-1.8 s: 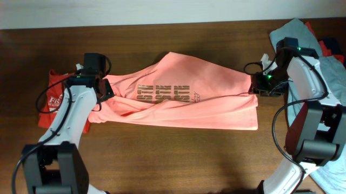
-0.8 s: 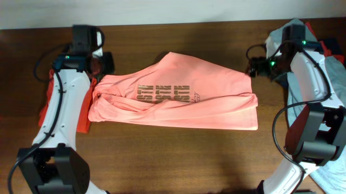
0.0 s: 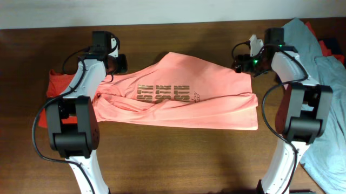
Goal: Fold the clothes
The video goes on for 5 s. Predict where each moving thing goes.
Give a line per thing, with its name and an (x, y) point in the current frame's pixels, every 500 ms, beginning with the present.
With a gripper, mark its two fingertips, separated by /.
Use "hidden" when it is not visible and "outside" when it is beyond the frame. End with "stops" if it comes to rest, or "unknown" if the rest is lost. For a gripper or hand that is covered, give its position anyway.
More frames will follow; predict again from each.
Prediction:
salmon pink T-shirt: (181, 98) (181, 98) (182, 99) (183, 100) (184, 100) (184, 100) (184, 100) (184, 100) (184, 100) (184, 105) (184, 109)
robot's left gripper: (117, 67)/(125, 66) (117, 70)/(125, 69) (118, 82)/(126, 81) (126, 73)/(139, 72) (153, 50)/(167, 57) (163, 55)/(175, 62) (171, 63)/(171, 63) (169, 62)/(176, 66) (172, 66)/(172, 66) (159, 69)/(159, 69) (154, 93)/(154, 93)
robot's right gripper: (232, 67)/(248, 68) (237, 76)/(237, 76) (242, 74)/(242, 74) (247, 85)/(247, 85) (247, 85)/(247, 85) (247, 85)/(247, 85) (247, 85)/(247, 85) (247, 85)/(247, 85) (247, 85)/(247, 85) (249, 85)/(249, 86) (255, 99)/(256, 99)

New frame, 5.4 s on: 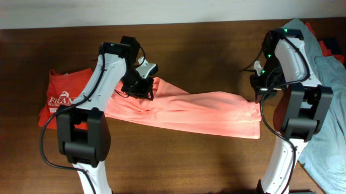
robot's left gripper: (148, 99)/(153, 100) (149, 96)/(156, 97) (156, 101)/(163, 103) (155, 108)/(162, 109) (155, 107)/(162, 109) (155, 107)/(162, 109) (155, 107)/(162, 109) (154, 107)/(163, 109) (145, 103)/(155, 106) (129, 84)/(141, 86) (128, 90)/(140, 93)
robot's right gripper: (256, 103)/(259, 103) (244, 103)/(247, 104) (239, 97)/(248, 99) (239, 107)/(243, 107) (238, 98)/(238, 98) (247, 78)/(247, 78) (252, 106)/(256, 106) (253, 109)/(259, 110) (257, 107)/(263, 110) (254, 106)/(262, 109) (248, 108)/(261, 113)

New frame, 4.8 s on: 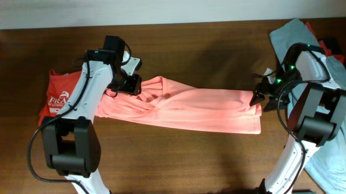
salmon pink T-shirt: (181, 107) (181, 107) (194, 105) (205, 102) (185, 102) (181, 102) stops
robot's left gripper: (128, 90)/(140, 92) (128, 90)/(140, 93) (128, 92)/(140, 94) (128, 94)/(140, 96) (128, 95)/(140, 97) (129, 95)/(141, 97) (129, 95)/(141, 97) (129, 95)/(141, 97) (129, 95)/(141, 97) (129, 96)/(141, 98) (127, 98)/(143, 100)
robot's right gripper: (250, 105)/(263, 111) (245, 110)/(256, 116) (249, 111)/(249, 111) (273, 95)/(273, 95) (218, 94)/(220, 94) (193, 97)/(207, 94) (199, 96)/(211, 93) (219, 89)/(230, 89) (202, 99)/(213, 97) (185, 103)/(194, 100) (217, 81)/(230, 79)

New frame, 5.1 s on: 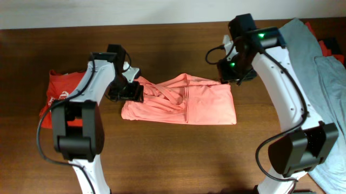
salmon pink T-shirt: (181, 102) (181, 102) (181, 103) (168, 103) (147, 102) (159, 102) (165, 103) stops
robot's left gripper: (127, 100)/(143, 102) (124, 101)/(141, 103) (130, 96)/(139, 97) (124, 104)/(124, 104) (101, 90)/(101, 90) (149, 83)/(149, 83) (175, 91)/(175, 91) (183, 89)/(190, 91) (142, 84)/(149, 84) (117, 83)/(128, 82) (117, 83)/(128, 82)
robot's right gripper: (220, 81)/(233, 79) (221, 82)/(234, 80) (221, 82)/(234, 80) (221, 82)/(234, 80) (222, 84)/(235, 82) (223, 86)/(236, 84) (239, 87)/(253, 86) (240, 87)/(254, 86) (225, 90)/(239, 88) (184, 106)/(196, 102) (177, 102)/(190, 99)

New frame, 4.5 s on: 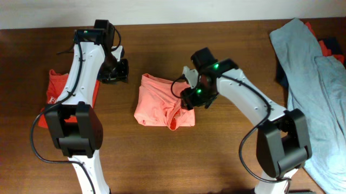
robot's right gripper: (182, 107)/(195, 102) (177, 102)/(190, 99) (181, 103)/(184, 102) (186, 92)/(186, 92) (205, 83)/(215, 82) (188, 112)/(196, 107) (175, 122)/(182, 112) (178, 123)/(182, 117) (190, 114)/(192, 112) (178, 126)/(187, 114) (180, 128)/(188, 117)

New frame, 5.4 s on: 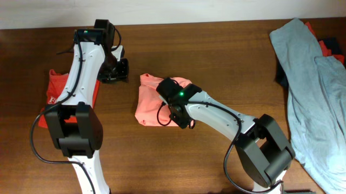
salmon pink T-shirt: (165, 102) (166, 102) (169, 101) (169, 101) (170, 101) (169, 101) (169, 101) (169, 101) (169, 103) (170, 106) (176, 105)
robot's left gripper: (117, 83)/(128, 82) (117, 83)/(128, 82) (117, 83)/(128, 82) (117, 82)/(129, 81) (122, 81)/(135, 81) (122, 84)/(134, 84) (123, 81)/(135, 81) (140, 61)/(152, 64) (146, 86)/(156, 88) (140, 106)/(149, 107) (141, 105)/(150, 106)
robot's right gripper: (187, 116)/(187, 116) (194, 104)/(194, 104) (198, 110)/(206, 105) (197, 112)/(203, 109) (188, 95)/(188, 94) (188, 108)/(188, 108) (194, 121)/(194, 121) (191, 122)/(191, 122) (189, 124)/(191, 123) (192, 114)/(194, 114) (208, 105)/(211, 105)

